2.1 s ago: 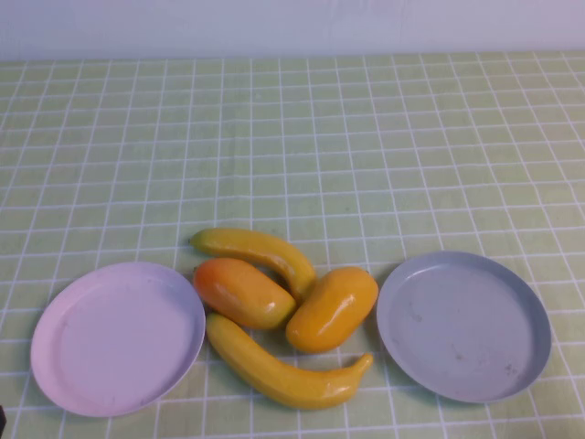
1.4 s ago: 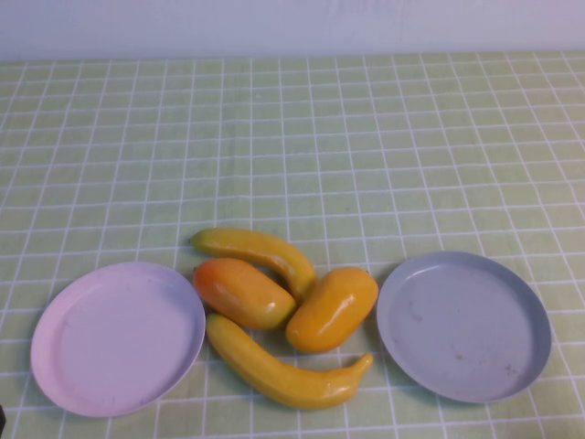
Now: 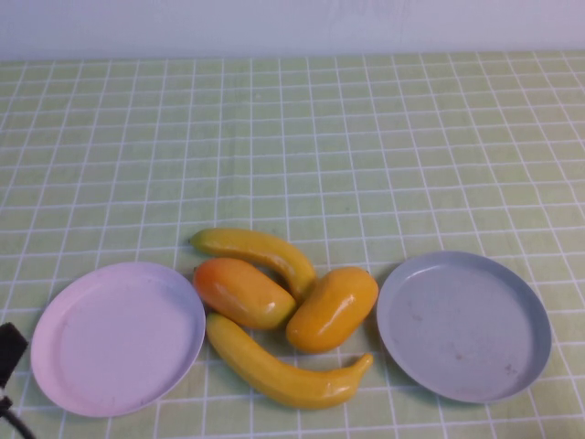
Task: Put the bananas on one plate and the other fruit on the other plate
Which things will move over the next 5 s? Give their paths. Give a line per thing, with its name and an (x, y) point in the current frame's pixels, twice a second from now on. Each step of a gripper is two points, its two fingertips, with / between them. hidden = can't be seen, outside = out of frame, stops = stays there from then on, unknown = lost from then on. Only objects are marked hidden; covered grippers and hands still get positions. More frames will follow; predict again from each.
yellow-orange mango: (333, 309) (333, 309) (333, 309) (333, 309) (333, 310) (333, 311) (334, 312) (257, 300) (181, 289) (105, 277) (97, 301)
robot's left gripper: (8, 343)/(8, 343) (85, 298)/(86, 298) (249, 274)/(249, 274) (322, 287)/(342, 306) (323, 267)/(367, 311) (322, 284)/(363, 328) (326, 290)/(358, 325) (335, 249)/(370, 285) (297, 174)/(336, 212) (87, 247)/(141, 276) (42, 297)/(98, 314)

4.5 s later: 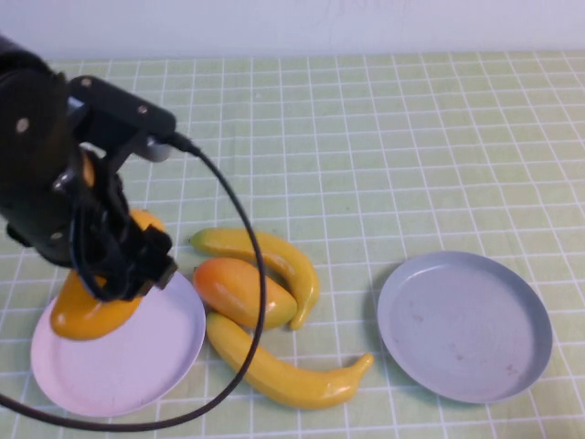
yellow-orange mango: (105, 277) (97, 301) (88, 326) (83, 337) (80, 338) (78, 340) (77, 341) stops
red-orange mango: (243, 293) (243, 293) (243, 293) (243, 293) (243, 293) (243, 293) (243, 293) (243, 293) (245, 291) (249, 287) (251, 279)
robot's left gripper: (87, 247)/(141, 276) (42, 297)/(98, 314) (55, 311)/(106, 326) (68, 323)/(116, 338) (49, 304)/(114, 320) (184, 263)/(194, 304) (244, 254)/(235, 301) (252, 270)/(240, 315) (252, 269)/(240, 312) (254, 265)/(240, 307) (253, 267)/(239, 306)

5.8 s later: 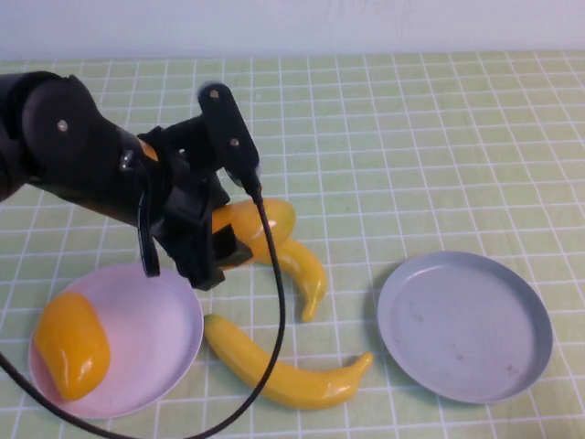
red-orange mango: (245, 233) (170, 279) (142, 317) (153, 346) (157, 351) stops
robot's left gripper: (224, 211)/(240, 253) (99, 270)/(146, 283) (124, 297)/(169, 306) (124, 312)/(173, 324) (112, 317)/(153, 329) (117, 264)/(118, 264) (44, 324)/(45, 324) (31, 366)/(31, 366) (39, 341)/(40, 341) outside outside

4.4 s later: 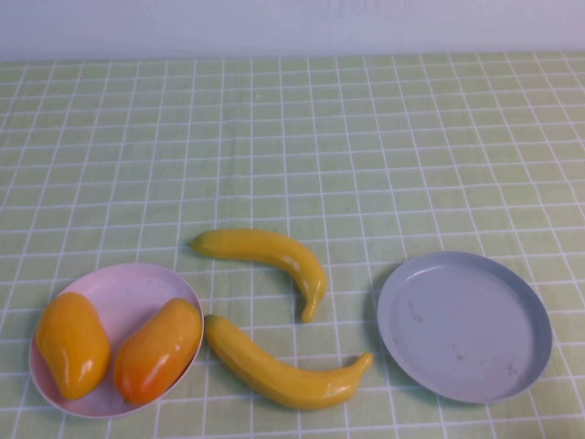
robot's right gripper: outside outside outside outside outside outside (545, 290)/(545, 290) (350, 319)/(351, 319) (296, 436)/(305, 376) (280, 418)/(290, 359) (286, 411)/(294, 376)

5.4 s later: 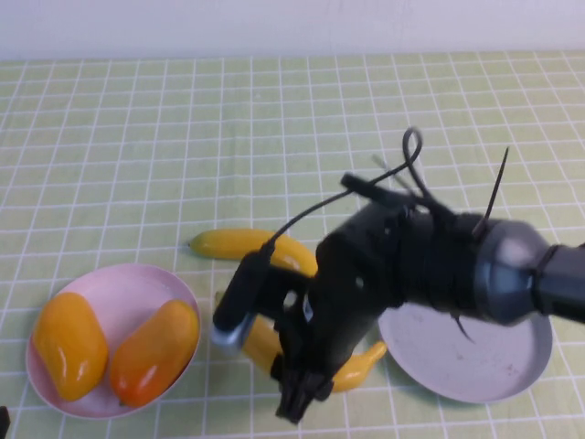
large yellow banana: (292, 355) (412, 302) (510, 284) (496, 304) (486, 308) stops
smaller yellow banana: (271, 257) (271, 257) (271, 257) (271, 257) (271, 257) (272, 257) (273, 256) (274, 255) (280, 234) (296, 157) (415, 267)
robot's right gripper: (292, 388)/(303, 358) (445, 273)/(473, 261) (482, 299)/(512, 294) (466, 315)/(495, 312) (459, 309)/(519, 302) (329, 234)/(362, 209) (278, 252)/(301, 221) (290, 273)/(309, 241) (290, 256)/(307, 241) (315, 179)/(340, 165) (421, 290)/(452, 280)

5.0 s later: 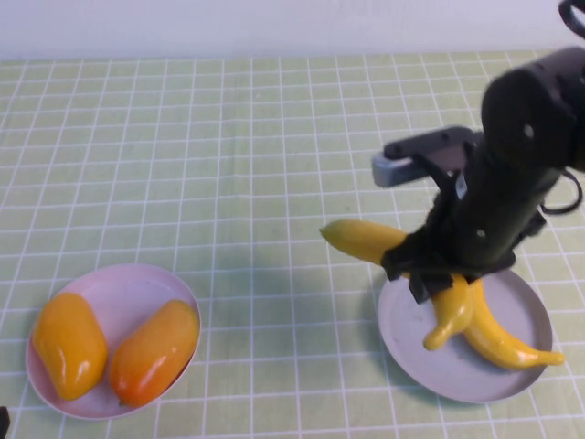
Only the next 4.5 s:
smaller yellow banana: (415, 267) (431, 322) (438, 324) (444, 324) (433, 326) stops
robot's right gripper: (421, 290)/(452, 280) (437, 348)/(470, 345) (441, 348)/(478, 346) (449, 349)/(497, 344) (472, 303)/(473, 303) (472, 249)/(472, 249) (503, 222)/(503, 222) outside outside outside

